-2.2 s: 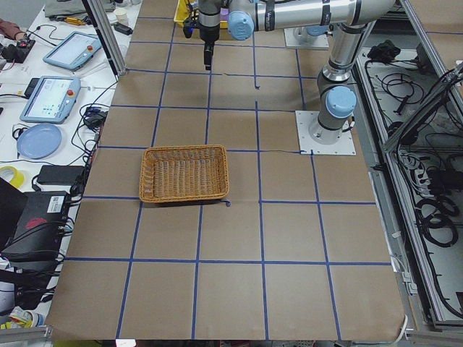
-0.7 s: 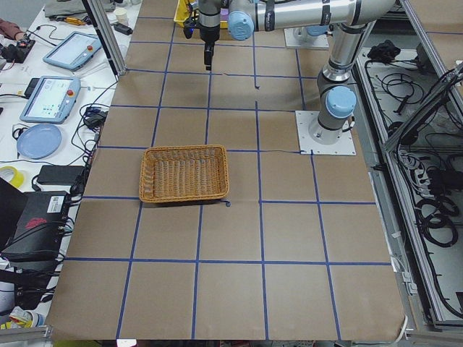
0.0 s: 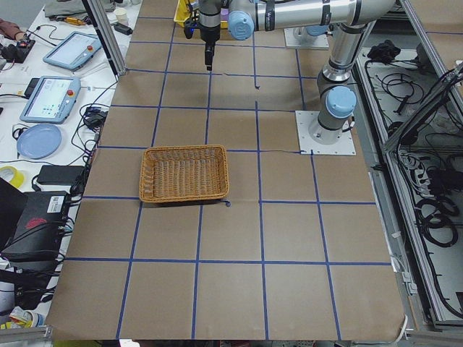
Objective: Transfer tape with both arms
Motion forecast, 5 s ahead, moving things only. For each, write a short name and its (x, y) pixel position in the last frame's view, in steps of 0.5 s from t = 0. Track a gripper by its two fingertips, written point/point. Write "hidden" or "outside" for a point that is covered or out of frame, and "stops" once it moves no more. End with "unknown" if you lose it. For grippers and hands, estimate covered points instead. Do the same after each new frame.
yellow tape roll: hidden hidden hidden hidden hidden hidden hidden hidden hidden (192, 4) (184, 23)
robot's right gripper: outside outside outside outside (213, 1)/outside (214, 6)/outside (217, 11)/(211, 6) (213, 8)/(211, 6) outside outside (182, 19)/(182, 17)

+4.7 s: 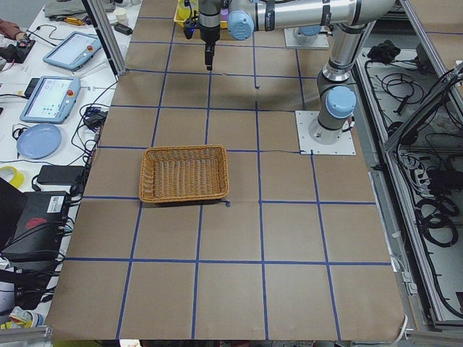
yellow tape roll: (186, 14) (182, 32) (178, 51) (175, 65) stops
robot's left gripper: (210, 71)/(212, 57) (210, 71)/(212, 57) (210, 72)/(212, 58) (210, 72)/(212, 58) (209, 72)/(212, 58) (207, 70)/(209, 56) (200, 61)/(203, 47) (188, 63)/(192, 48) (170, 69)/(175, 55) (175, 75)/(178, 61) (176, 79)/(178, 65)
robot's right gripper: (187, 5)/(186, 3) (180, 33)/(179, 31) (174, 52)/(174, 50) (176, 62)/(176, 59) (176, 59)/(176, 50) (188, 28)/(187, 17) (211, 7)/outside outside outside stops

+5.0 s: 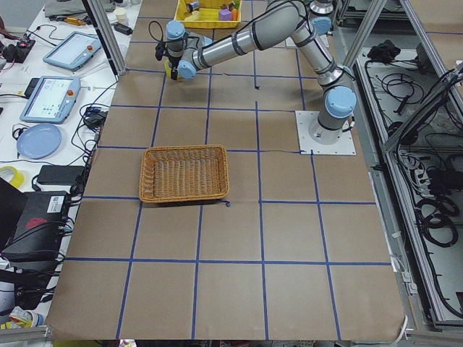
yellow tape roll: (176, 67) (176, 68) (176, 76) (176, 85) (177, 96) (184, 126) (191, 155) (194, 170) stops
robot's left gripper: (175, 79)/(178, 65) (175, 78)/(176, 71) (178, 81)/(179, 77) (172, 89)/(173, 86) (173, 114)/(175, 110) (182, 156)/(184, 151) (190, 180)/(191, 175) (189, 179)/(190, 175) (182, 182)/(188, 166) (176, 153)/(182, 137) (189, 111)/(191, 94)

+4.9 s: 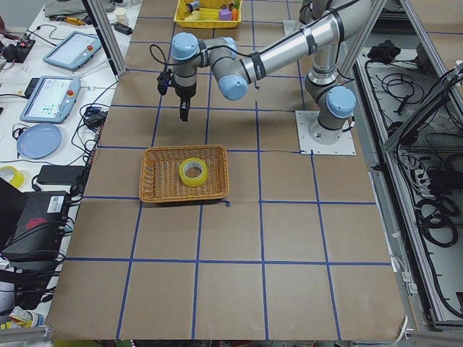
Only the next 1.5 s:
robot's left gripper: (185, 121)/(187, 104) (202, 81)/(203, 66) (211, 68)/(214, 53) (213, 67)/(215, 52)

